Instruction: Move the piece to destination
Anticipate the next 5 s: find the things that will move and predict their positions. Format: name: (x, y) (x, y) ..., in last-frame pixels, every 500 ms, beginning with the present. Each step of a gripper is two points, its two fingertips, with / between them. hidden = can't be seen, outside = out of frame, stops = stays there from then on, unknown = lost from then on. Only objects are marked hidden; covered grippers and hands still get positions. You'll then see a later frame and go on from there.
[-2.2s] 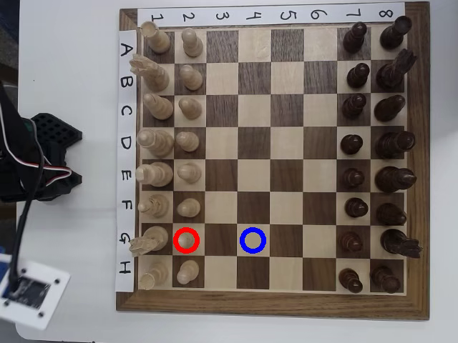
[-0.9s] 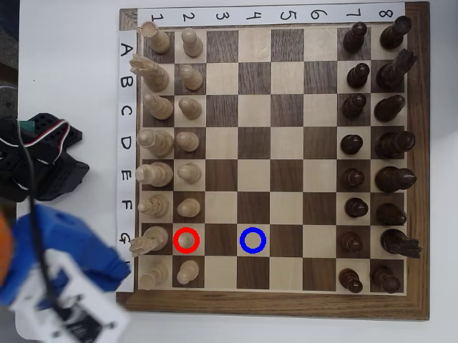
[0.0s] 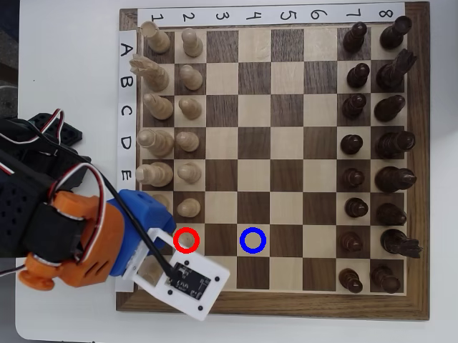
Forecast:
gripper: (173, 226)/(170, 231) (184, 227)/(172, 245) (191, 235)/(176, 256) (191, 231)/(177, 252) (193, 232)/(179, 252) (196, 233)/(183, 252) (197, 232)/(185, 249) (195, 234)/(189, 242) (193, 237)/(189, 242) (189, 237)/(186, 242) (193, 239)/(189, 244)

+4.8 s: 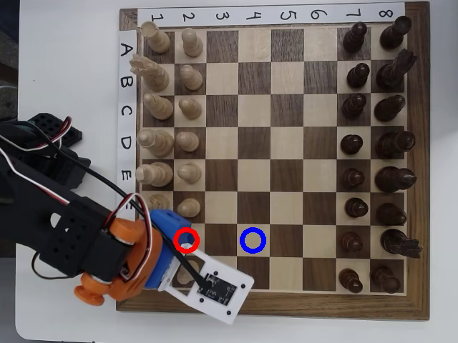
light wooden pawn: hidden hidden (208, 238) (228, 235) hidden hidden hidden hidden hidden (253, 240) (253, 240)
gripper: (191, 239)/(188, 244) (198, 237)/(194, 243) (210, 239)/(206, 246) (238, 235)/(235, 241) (268, 242)/(265, 247) (263, 238)/(260, 243) (258, 239)/(255, 244) (261, 240)/(257, 246) (261, 240)/(246, 261) (258, 225)/(241, 254) (245, 215)/(229, 252)

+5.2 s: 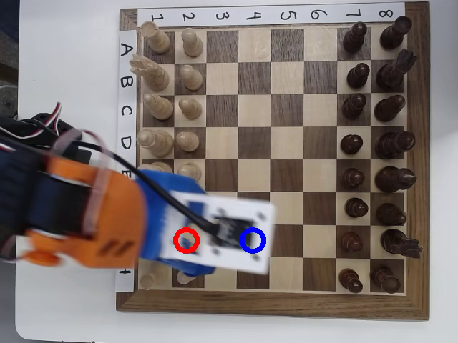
gripper: (229, 217)/(220, 257) (153, 211)/(150, 260) (31, 312)/(13, 335) outside outside (12, 299)/(11, 299) (33, 280)/(32, 281) (32, 279)/(32, 279) (27, 277)/(27, 277) stops

